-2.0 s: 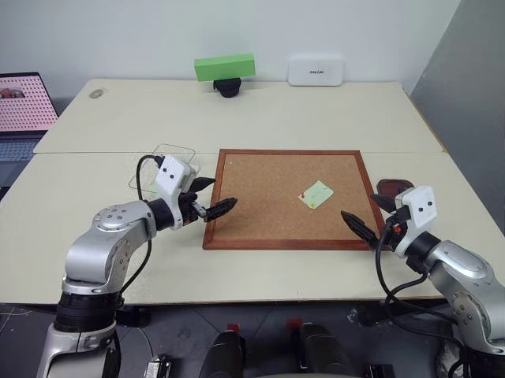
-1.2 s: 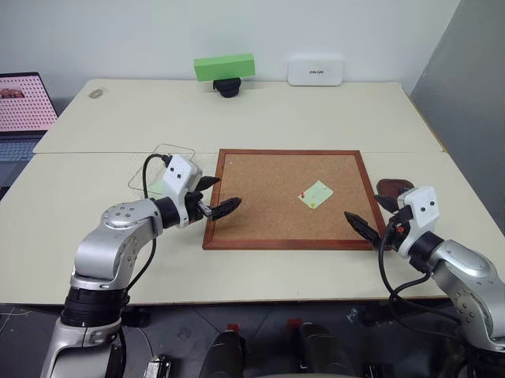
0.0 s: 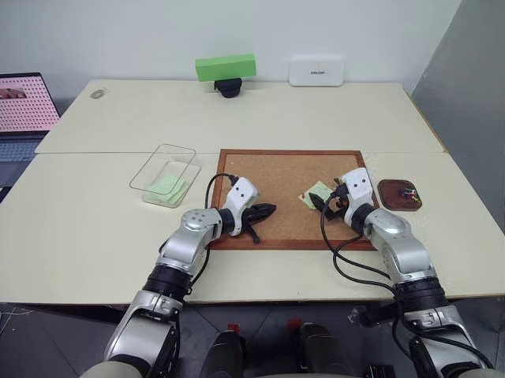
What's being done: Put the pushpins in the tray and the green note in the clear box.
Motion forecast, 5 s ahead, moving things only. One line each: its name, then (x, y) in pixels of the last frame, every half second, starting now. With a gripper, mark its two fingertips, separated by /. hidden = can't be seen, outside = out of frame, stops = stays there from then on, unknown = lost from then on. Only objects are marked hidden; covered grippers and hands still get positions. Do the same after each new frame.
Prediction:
right gripper: (309, 193)/(335, 179) (310, 188)/(329, 180) (316, 184)/(322, 181) (318, 184)/(322, 182) (318, 185)/(323, 182) (316, 184)/(322, 180) (316, 185)/(322, 181) (318, 187)/(323, 183) (323, 188)/(326, 185) (344, 185)/(346, 184) (395, 185)/(398, 184)

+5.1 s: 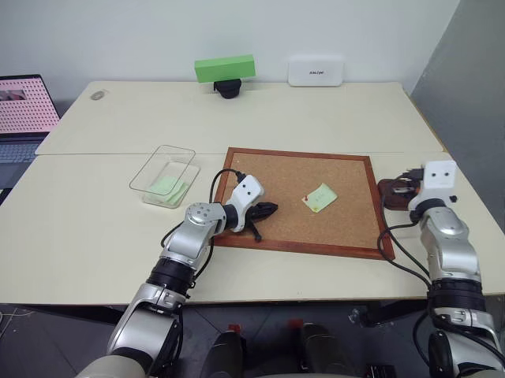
right gripper: (405, 185)/(408, 184) (406, 188)/(409, 187) (395, 190)/(398, 188) (386, 190)/(394, 187) (368, 191)/(393, 181) (311, 204)/(334, 188) (304, 210)/(318, 200) (308, 203)/(312, 199) (334, 193)/(336, 192) (397, 183)/(400, 181) (401, 190)/(409, 187)

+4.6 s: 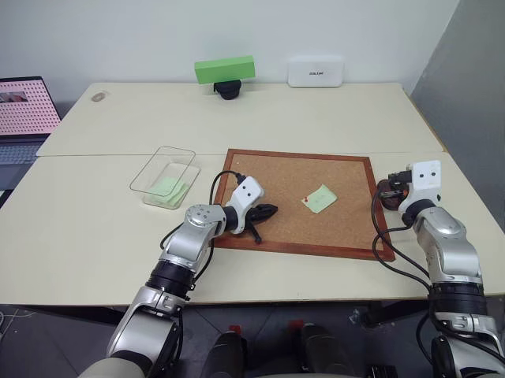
green paper note: (320, 199) (320, 199) (320, 199) (320, 199) (320, 199) (320, 199) (321, 195) (326, 177) (332, 160) (324, 173) (314, 190)
left gripper: (277, 206)/(278, 209) (277, 206)/(278, 209) (277, 206)/(278, 209) (278, 206)/(278, 209) (278, 206)/(279, 209) (277, 206)/(278, 209) (277, 204)/(278, 207) (276, 194)/(280, 197) (275, 183)/(282, 187) (283, 186)/(292, 192) (289, 188)/(298, 193)
right gripper: (402, 186)/(405, 184) (401, 191)/(410, 188) (377, 194)/(392, 187) (338, 194)/(359, 182) (306, 197)/(329, 183) (295, 199)/(310, 191) (300, 192)/(302, 189) (305, 174)/(307, 171) (309, 155)/(312, 153) (300, 172)/(301, 170) (287, 194)/(289, 191)

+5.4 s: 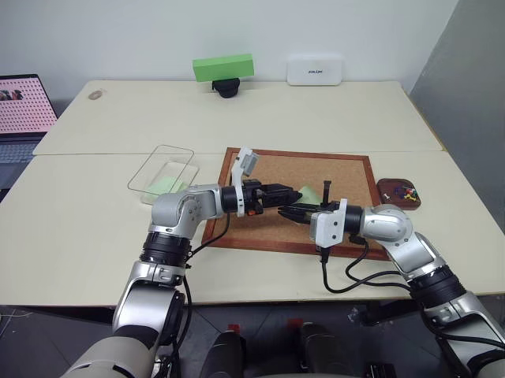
green paper note: (305, 204) (302, 208) (294, 213) (298, 173) (295, 166) (293, 158) (292, 160) (293, 168) (298, 188) (315, 207) (314, 210)
left gripper: (294, 189)/(303, 195) (295, 189)/(297, 192) (285, 180)/(287, 182) (270, 158)/(271, 160) (284, 157)/(286, 159) (299, 157)/(301, 159) (296, 154)/(298, 157) (296, 164)/(297, 166) (302, 184)/(303, 187) (321, 204)/(322, 206) (320, 206)/(321, 209)
right gripper: (278, 211)/(279, 208) (276, 211)/(277, 208) (281, 199)/(282, 196) (299, 154)/(300, 151) (296, 144)/(298, 141) (294, 135)/(296, 132) (292, 136)/(295, 133) (310, 140)/(312, 137) (355, 154)/(358, 151) (398, 186)/(401, 184) (398, 190)/(404, 188)

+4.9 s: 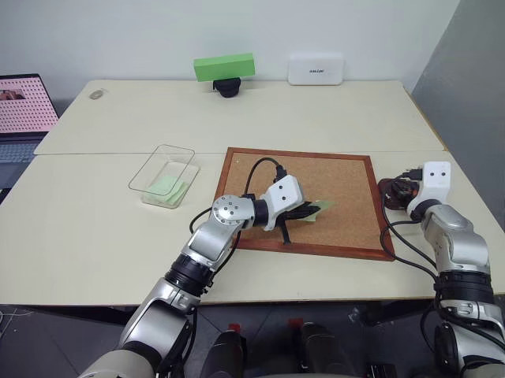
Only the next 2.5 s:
green paper note: (314, 210) (315, 210) (250, 158) hidden hidden (166, 186)
left gripper: (320, 206)/(320, 209) (321, 206)/(322, 209) (253, 153)/(256, 155) (146, 156)/(151, 156) (143, 154)/(168, 153) (141, 153)/(184, 150)
right gripper: (399, 190)/(402, 188) (395, 191)/(413, 186) (335, 187)/(364, 166) (297, 190)/(320, 155) (295, 192)/(319, 159) (293, 193)/(317, 162)

